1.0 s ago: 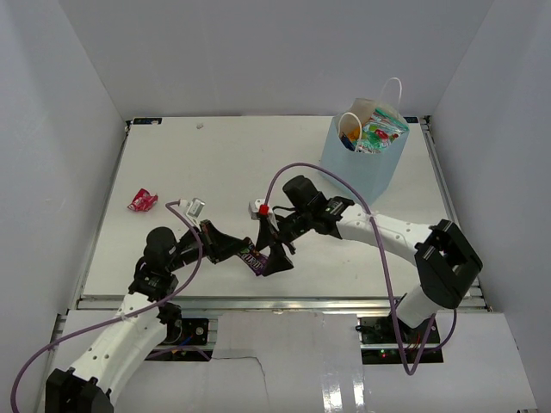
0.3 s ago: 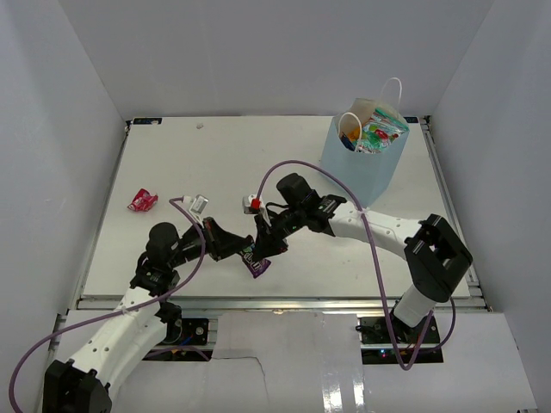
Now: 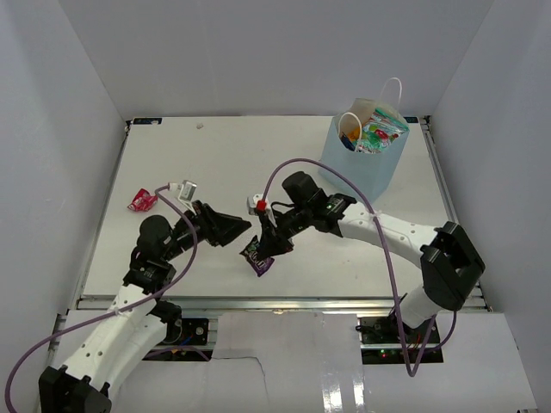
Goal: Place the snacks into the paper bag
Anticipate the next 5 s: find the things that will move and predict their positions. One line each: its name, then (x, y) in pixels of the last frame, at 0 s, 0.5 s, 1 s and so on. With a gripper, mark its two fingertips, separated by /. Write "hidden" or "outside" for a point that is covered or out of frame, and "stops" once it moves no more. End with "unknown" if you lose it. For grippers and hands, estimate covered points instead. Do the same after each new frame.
purple candy packet: (257, 256) (326, 150) (372, 106) (378, 113) (363, 131) (364, 133) stops
robot's left gripper: (242, 218)/(250, 222) (220, 196)/(238, 195) (215, 203)/(235, 199) (215, 210)/(235, 204) (215, 211)/(236, 205) (215, 214)/(236, 207) (211, 217)/(234, 209) (200, 214)/(222, 200) (183, 205)/(202, 185) (146, 207)/(162, 188) (139, 203)/(154, 191)
robot's right gripper: (256, 256)/(256, 255) (305, 169)/(305, 168) (404, 73)/(405, 72) (369, 117)/(370, 117) (362, 131)/(363, 130) (360, 132)/(366, 129) (356, 134)/(371, 127) (358, 119)/(381, 107) (372, 109)/(397, 96) (373, 122)/(396, 109) (368, 139)/(388, 126)

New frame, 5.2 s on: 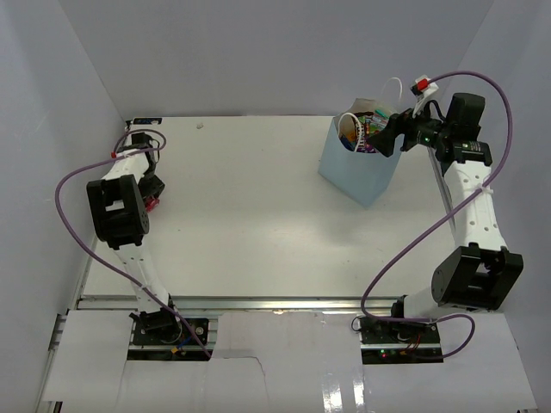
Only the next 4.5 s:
small red snack packet: (146, 202) (195, 199) (265, 206) (289, 227) (290, 231) (310, 207) (369, 107) (377, 106) (352, 147) (352, 147)
robot's left gripper: (143, 205)/(153, 198) (181, 197)/(181, 197) (281, 215)/(281, 215) (293, 229)/(293, 229) (293, 229)/(293, 230) (274, 211)/(281, 217) (245, 206)/(261, 213) (238, 211)/(254, 217) (230, 208)/(249, 214) (213, 203)/(235, 207)
robot's right gripper: (368, 139)/(388, 126) (353, 151)/(369, 124) (299, 236)/(288, 203) (300, 246)/(284, 215) (294, 235)/(289, 225) (302, 235)/(299, 225) (383, 96)/(391, 88) (368, 123)/(374, 119) (367, 130)/(390, 116) (386, 154)/(417, 145)

